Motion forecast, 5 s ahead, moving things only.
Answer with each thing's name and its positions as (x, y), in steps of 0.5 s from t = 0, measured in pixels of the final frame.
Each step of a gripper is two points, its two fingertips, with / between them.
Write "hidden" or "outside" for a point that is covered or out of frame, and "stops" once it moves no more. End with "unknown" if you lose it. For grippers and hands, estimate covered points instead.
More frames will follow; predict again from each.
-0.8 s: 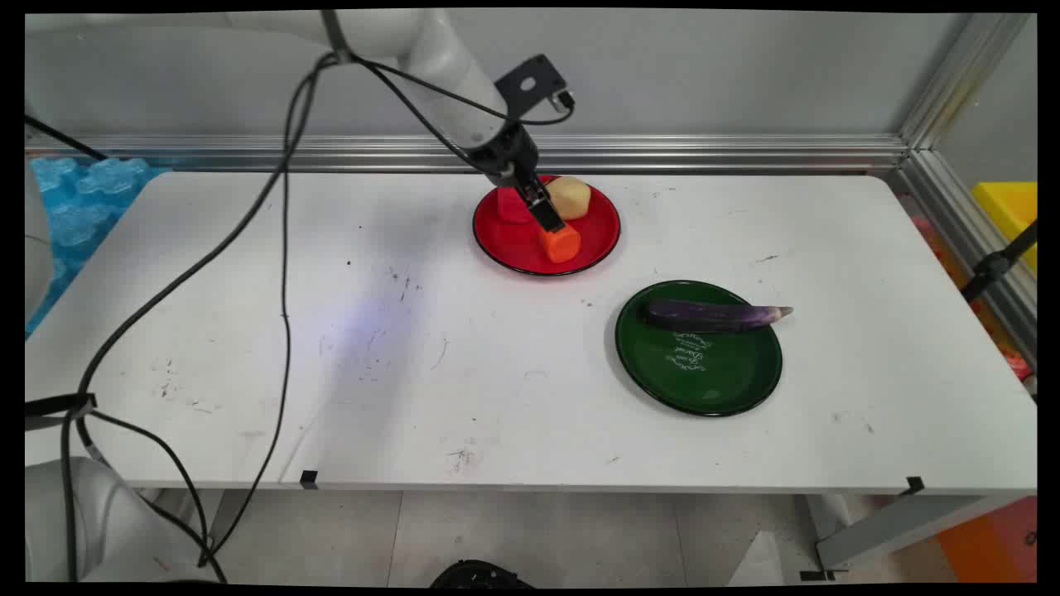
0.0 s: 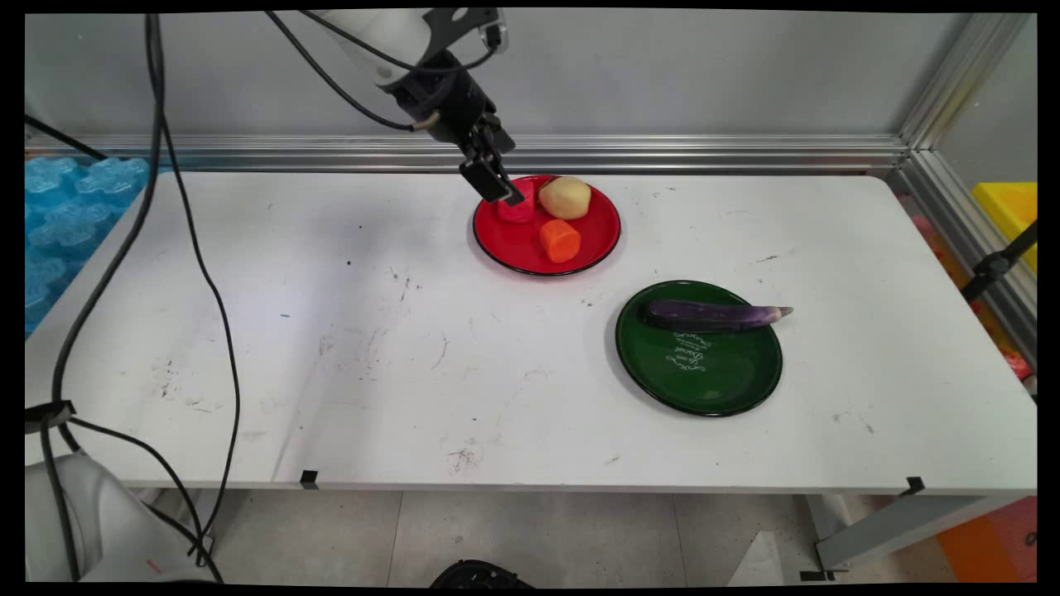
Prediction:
purple eggplant: (709, 316) (709, 316) (709, 316) (709, 316) (709, 316) (709, 316) (710, 316) (713, 298) (686, 272) (637, 282) (581, 328)
robot gripper: (512, 200)/(503, 172) (558, 214)/(548, 183) (615, 238)/(603, 205) (664, 281)/(651, 246) (677, 320)/(667, 282) (680, 337)/(672, 299) (681, 331)/(676, 305) (681, 310)/(677, 288) (649, 286)/(645, 263) (595, 298)/(593, 272) (533, 344)/(534, 317)

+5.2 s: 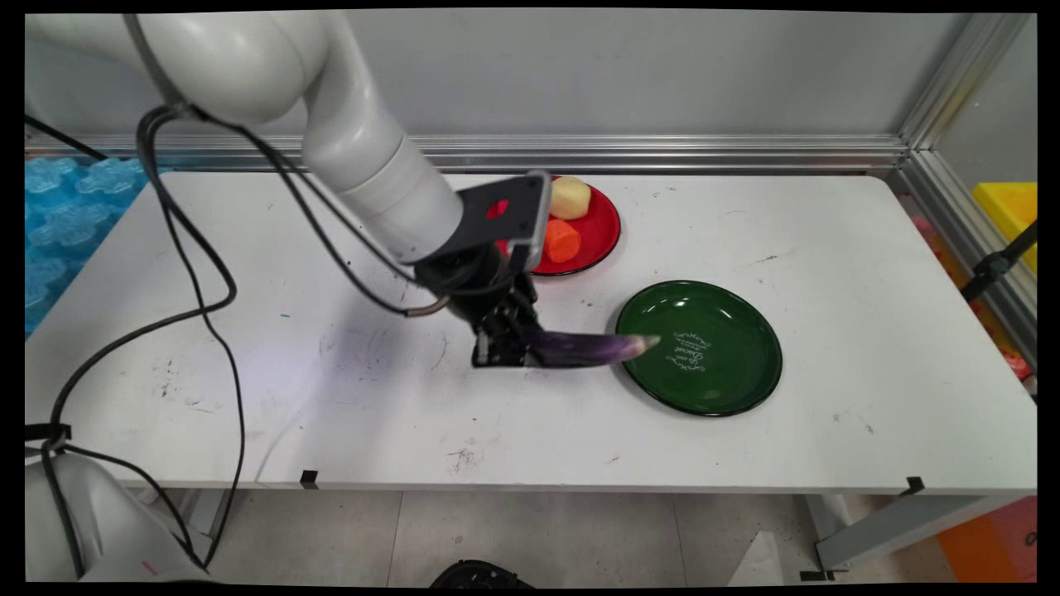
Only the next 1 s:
purple eggplant: (558, 349) (544, 372) (530, 394)
robot gripper: (508, 364)/(510, 338) (498, 387)/(500, 360) (487, 409)/(490, 382)

